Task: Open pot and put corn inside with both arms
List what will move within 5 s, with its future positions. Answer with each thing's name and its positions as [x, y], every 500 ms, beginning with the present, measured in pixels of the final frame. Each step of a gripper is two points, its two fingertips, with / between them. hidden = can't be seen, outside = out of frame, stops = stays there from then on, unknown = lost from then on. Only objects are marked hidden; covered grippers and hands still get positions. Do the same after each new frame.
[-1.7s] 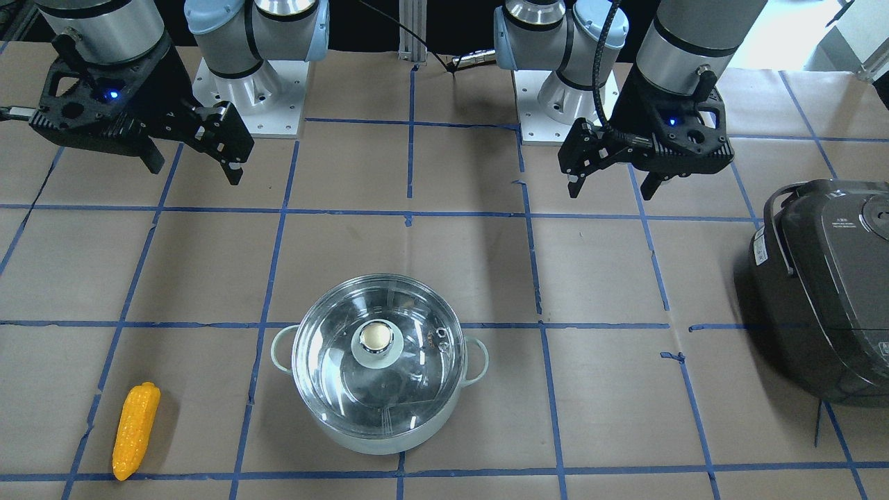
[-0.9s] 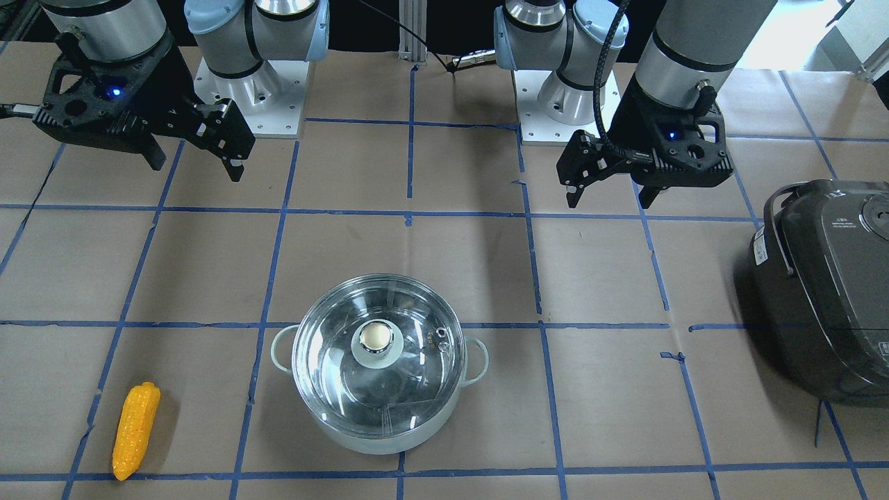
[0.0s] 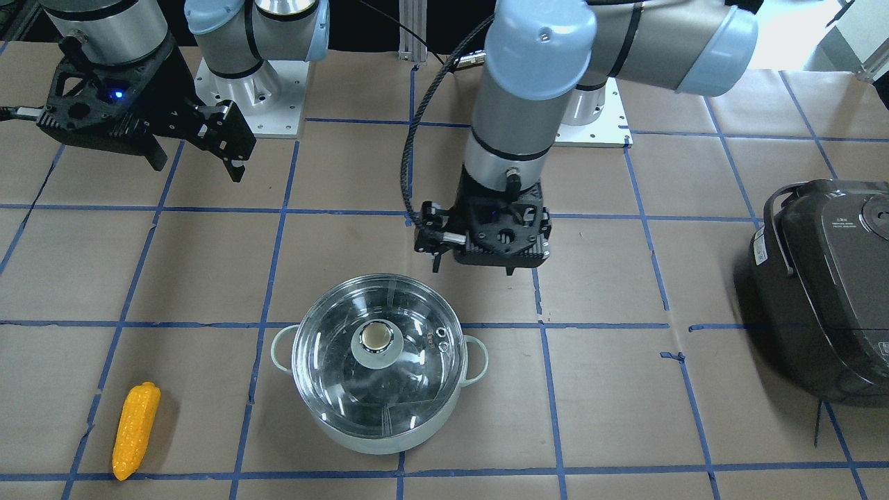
glass pot lid with knob: [379, 354] [379, 354] [379, 354] [379, 354] [379, 354] [379, 354] [447, 348] [565, 337] [648, 338] [641, 367] [633, 397]
robot's left gripper: [505, 270]/[438, 267] [423, 313]/[355, 314] [410, 331]/[342, 333] [409, 337]/[342, 340] [405, 338]/[342, 340] [392, 340]/[357, 341] [405, 324]/[368, 325] [596, 295]/[556, 295] [698, 352]/[664, 351] [678, 397]/[649, 398] [657, 402]/[629, 404]
robot's right gripper: [238, 176]/[167, 166] [238, 176]/[167, 166] [238, 176]/[167, 166] [238, 175]/[167, 165] [239, 173]/[168, 164] [232, 176]/[161, 166] [170, 227]/[99, 215] [139, 358]/[78, 350] [151, 394]/[98, 390] [162, 402]/[118, 398] [148, 405]/[123, 403]

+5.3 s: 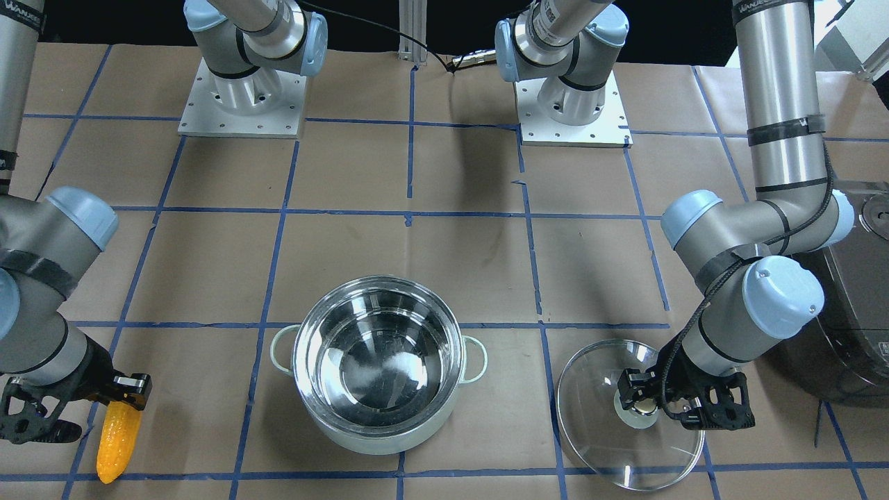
yellow corn cob: [118, 436] [174, 409] [258, 390] [346, 372] [384, 361] [386, 355] [387, 350] stops
robot's left gripper: [653, 403]/[623, 403] [662, 368]/[607, 366] [648, 248]/[584, 242] [625, 200]/[558, 191] [631, 197]/[564, 187] [632, 199]/[564, 188] [634, 195]/[566, 185] [632, 192]/[564, 181] [632, 193]/[564, 182] [635, 193]/[566, 183] [643, 187]/[575, 180]
robot's right gripper: [149, 402]/[123, 400] [275, 341]/[246, 341] [388, 314]/[362, 312] [399, 328]/[373, 326] [391, 321]/[335, 316] [305, 249]/[239, 239] [273, 168]/[203, 159] [275, 164]/[205, 155] [278, 160]/[205, 150] [283, 160]/[211, 150] [284, 163]/[212, 154]

